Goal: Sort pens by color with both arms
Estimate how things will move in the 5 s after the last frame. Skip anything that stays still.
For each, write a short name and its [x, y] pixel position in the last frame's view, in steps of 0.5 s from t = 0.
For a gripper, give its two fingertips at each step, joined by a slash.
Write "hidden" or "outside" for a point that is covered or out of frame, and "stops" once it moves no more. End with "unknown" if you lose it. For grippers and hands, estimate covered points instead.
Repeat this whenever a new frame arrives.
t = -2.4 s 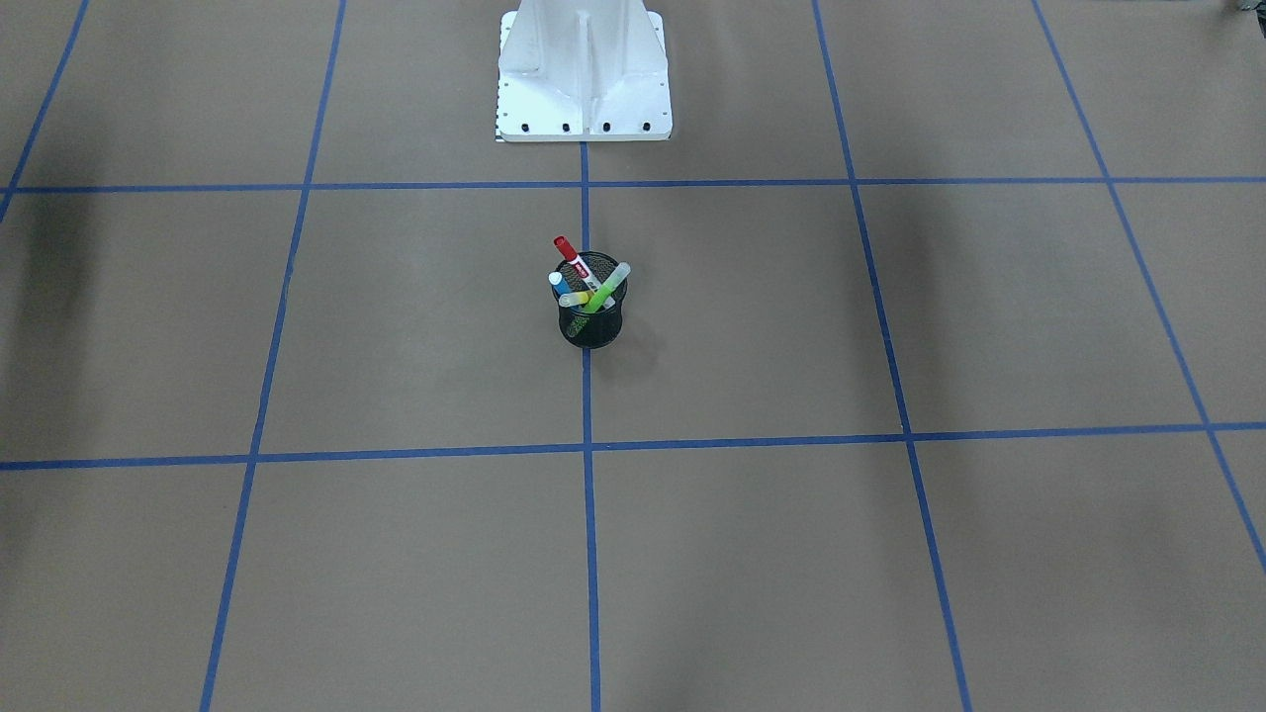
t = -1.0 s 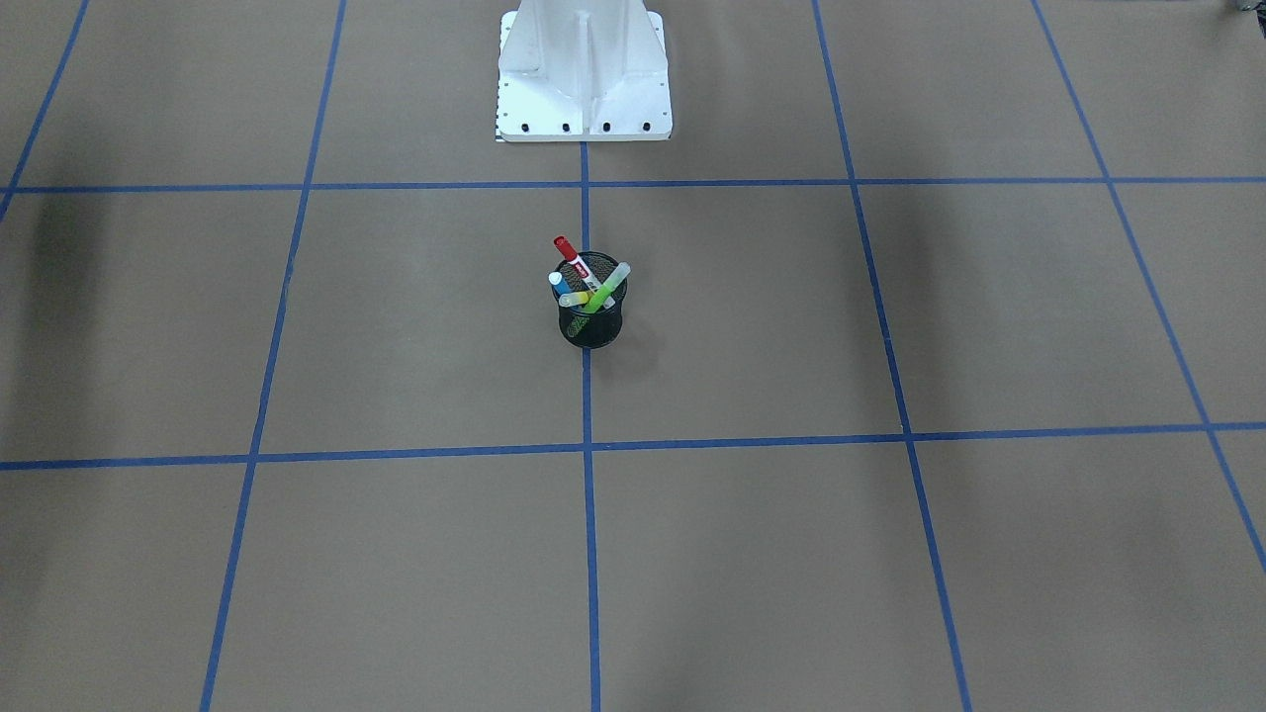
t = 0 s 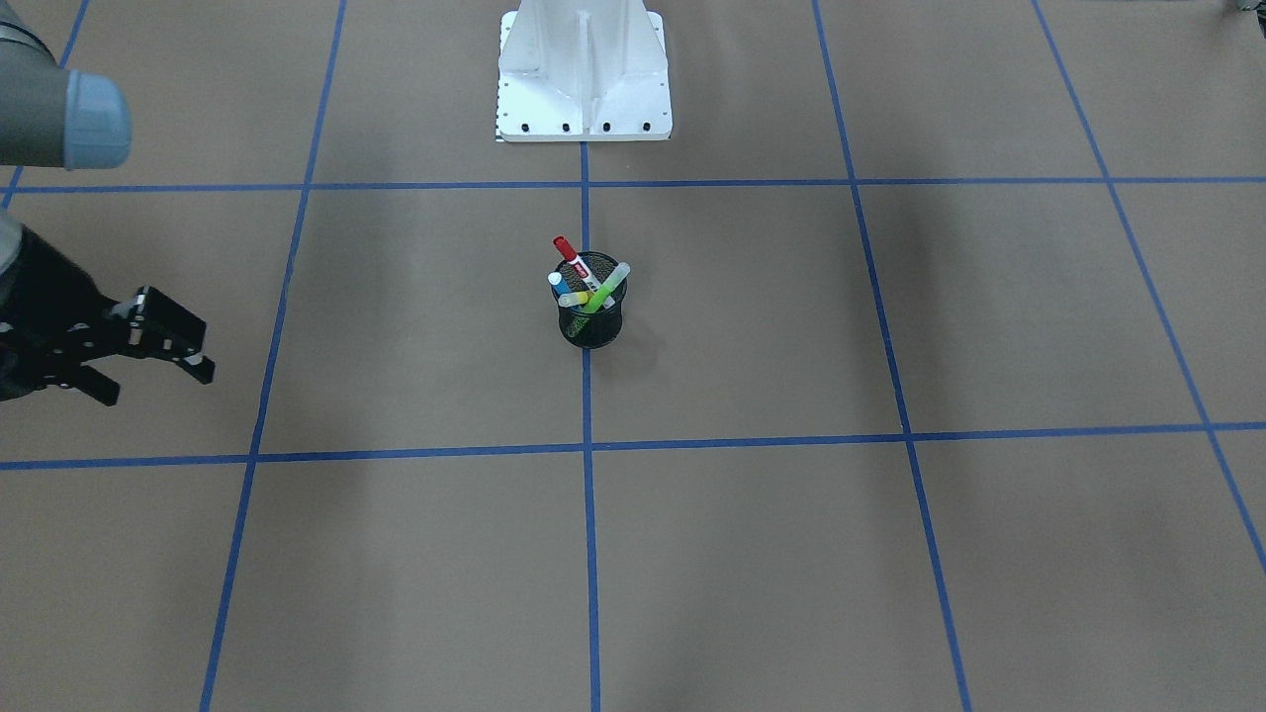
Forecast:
robot's right gripper: [214, 380]/[126, 401] [389, 352]/[306, 366] [494, 319]/[413, 327] [552, 273]/[472, 275] [572, 265]/[492, 266] [582, 272]/[503, 274] [579, 272]/[504, 277] [577, 263]/[510, 273] [575, 285]/[513, 296] [579, 293]/[520, 305] [578, 287]/[524, 304]

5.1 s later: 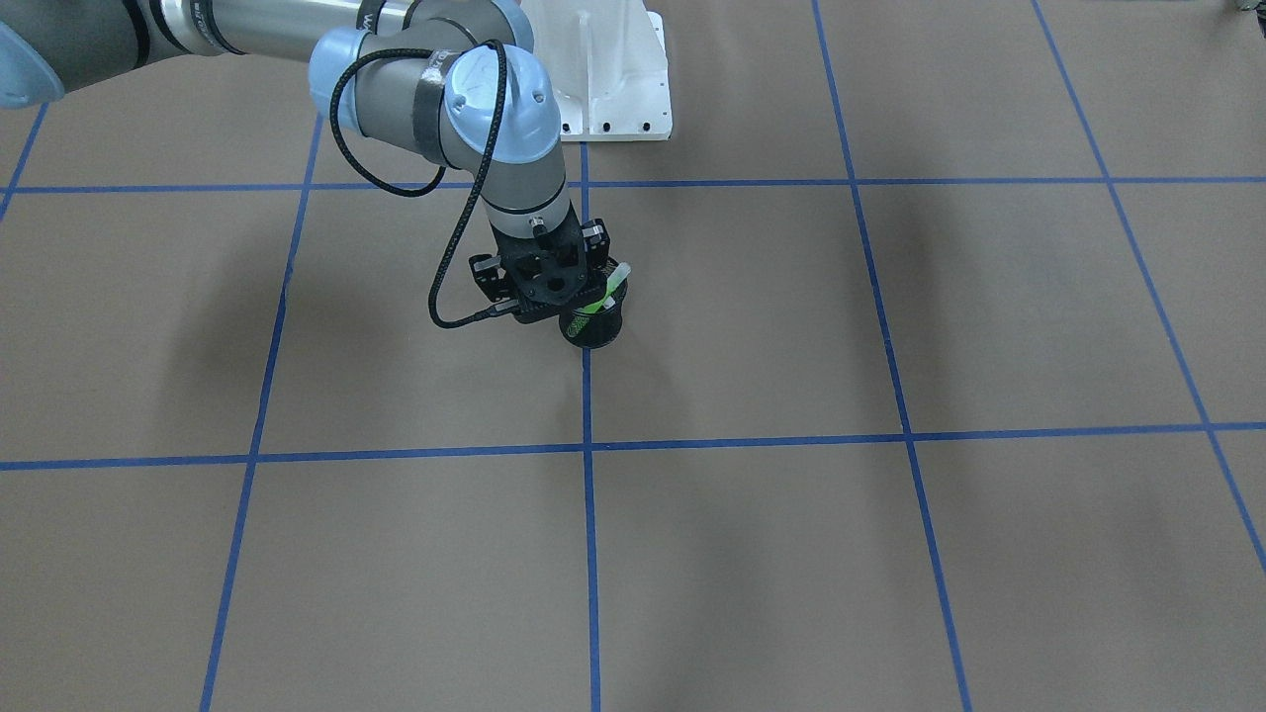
robot's right gripper: [578, 286]/[525, 304] [577, 283]/[532, 302] [575, 286]/[538, 303] [570, 287]/[539, 302] [572, 282]/[544, 296] [576, 281]/[553, 293] [576, 281]/[556, 291] [573, 283]/[560, 290] [579, 270]/[565, 278] [575, 266]/[561, 274] [555, 278]/[540, 286]

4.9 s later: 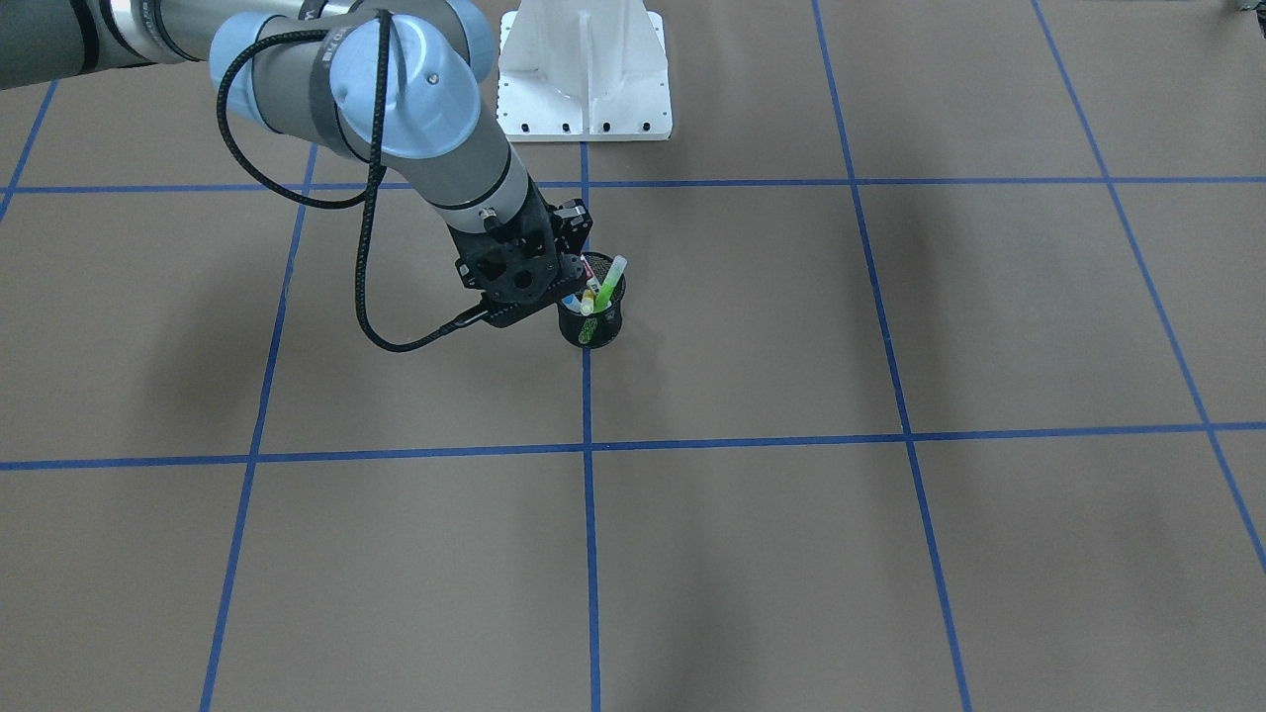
blue pen: [556, 285] [526, 296] [495, 346] [463, 425] [457, 452] [454, 474] [452, 496] [457, 492] [464, 482] stops
robot's left gripper: outside outside outside outside outside outside outside outside outside outside outside/[1214, 209]
robot's right gripper: [557, 278]/[542, 286] [537, 279]/[521, 287] [490, 335]/[471, 341] [461, 406]/[442, 409] [464, 438]/[445, 441] [445, 469]/[427, 470] [454, 484]/[437, 484] [470, 479]/[432, 479] [494, 458]/[407, 464] [418, 420]/[325, 435] [383, 397]/[292, 416]

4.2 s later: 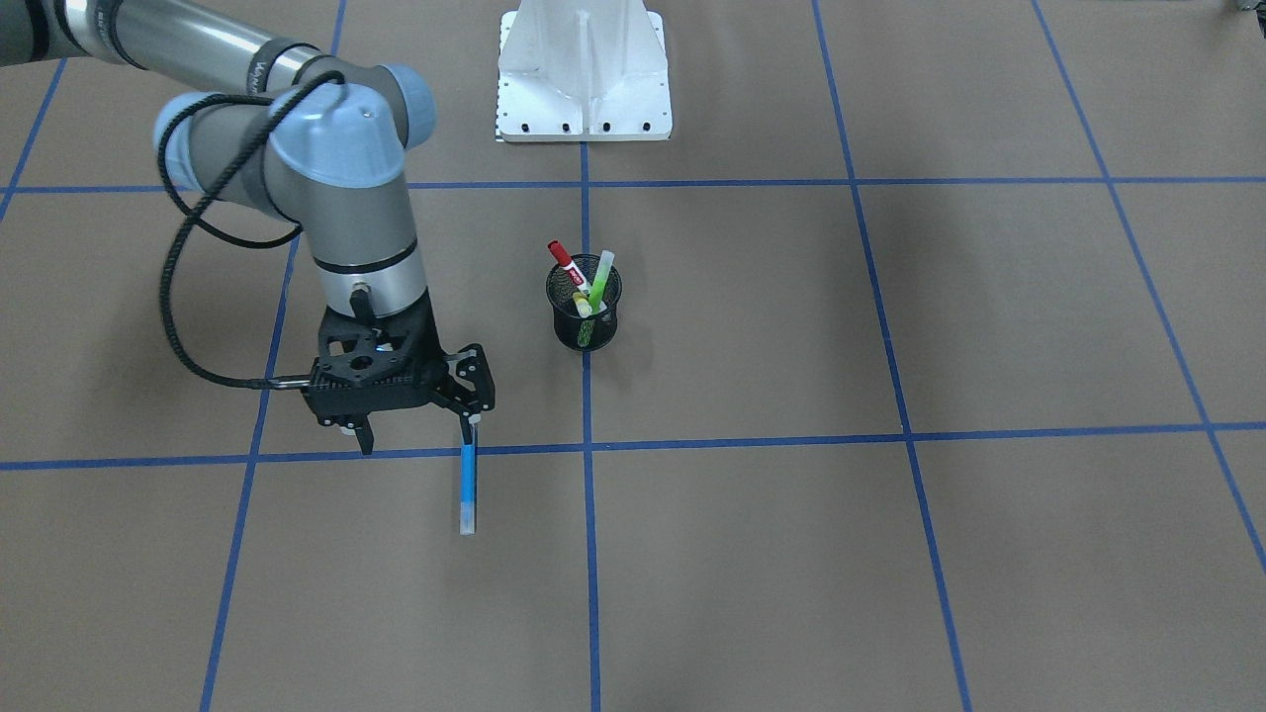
robot's left gripper: outside outside [1148, 192]/[1084, 201] [897, 177]/[834, 203] [784, 221]/[714, 258] [693, 267]/[619, 309] [646, 254]/[578, 292] [619, 250]/[554, 285] [604, 262]/[542, 293] [595, 255]/[535, 286] [582, 246]/[533, 272]
robot's right gripper: [469, 442]/[379, 451] [391, 407]/[298, 426] [384, 390]/[294, 409] [383, 385]/[293, 404] [385, 384]/[295, 404] [387, 383]/[298, 403] stops

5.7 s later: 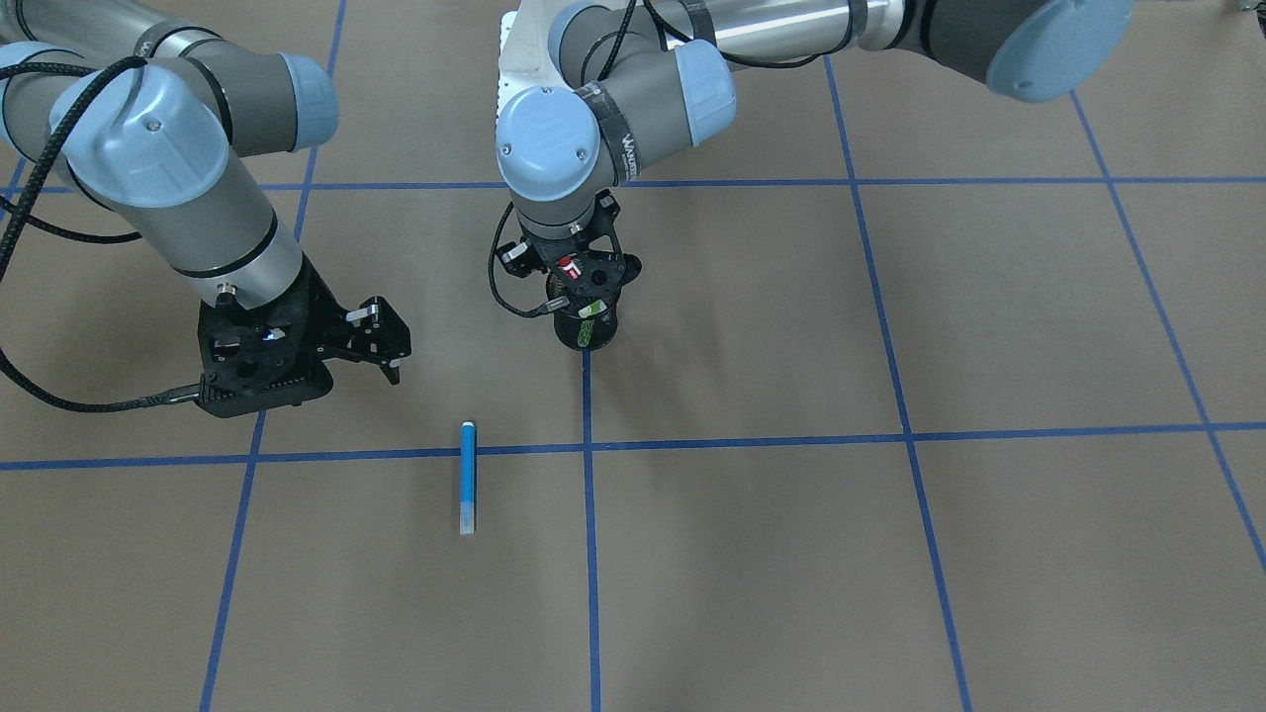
red and white marker: [580, 283] [580, 283] [582, 281] [587, 278] [592, 276] [594, 264] [587, 246] [578, 226] [567, 243] [556, 325] [552, 388]
robot's left gripper: [582, 250]/[544, 271] [584, 252]/[550, 271] [591, 250]/[561, 267] [590, 249]/[568, 261] [586, 249]/[573, 256] [585, 246]/[573, 253] [584, 209]/[571, 216] [570, 178]/[557, 184] [571, 178]/[556, 182] [565, 266]/[548, 267] [573, 356]/[556, 355]

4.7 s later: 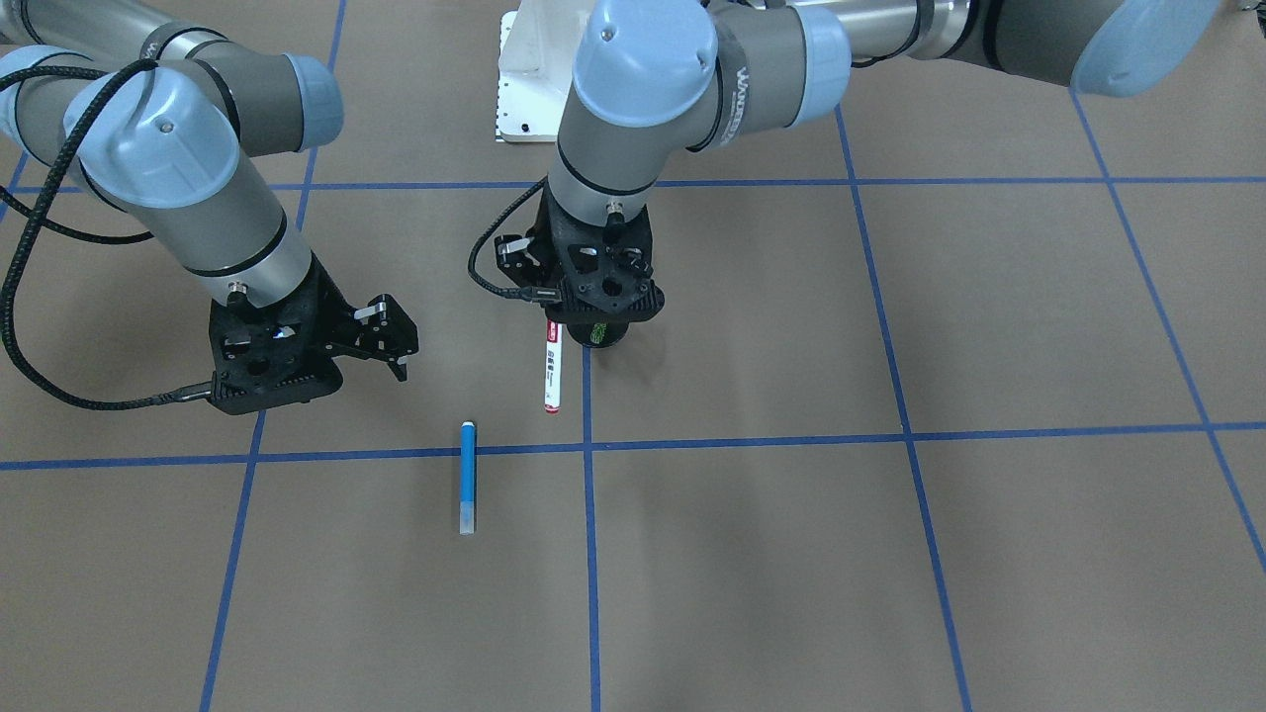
red and white marker: [552, 352] [553, 406] [554, 460] [538, 473] [518, 471] [523, 471] stops
robot's left gripper: [563, 302]/[546, 302] [576, 382]/[560, 382] [563, 429]/[547, 429] [554, 434]/[535, 434] [559, 426]/[518, 425] [591, 422]/[542, 419] [694, 393]/[646, 387] [772, 380]/[725, 373] [816, 387]/[769, 381] [857, 382]/[811, 376] [875, 365]/[829, 361]
robot's right gripper: [404, 377]/[316, 397] [403, 376]/[316, 396] [405, 370]/[319, 391] [406, 369]/[320, 391] [403, 370]/[316, 392] [424, 372]/[336, 392] [496, 353]/[411, 363] [553, 320]/[474, 313] [579, 290]/[513, 261] [606, 263]/[544, 224] [639, 273]/[580, 234]

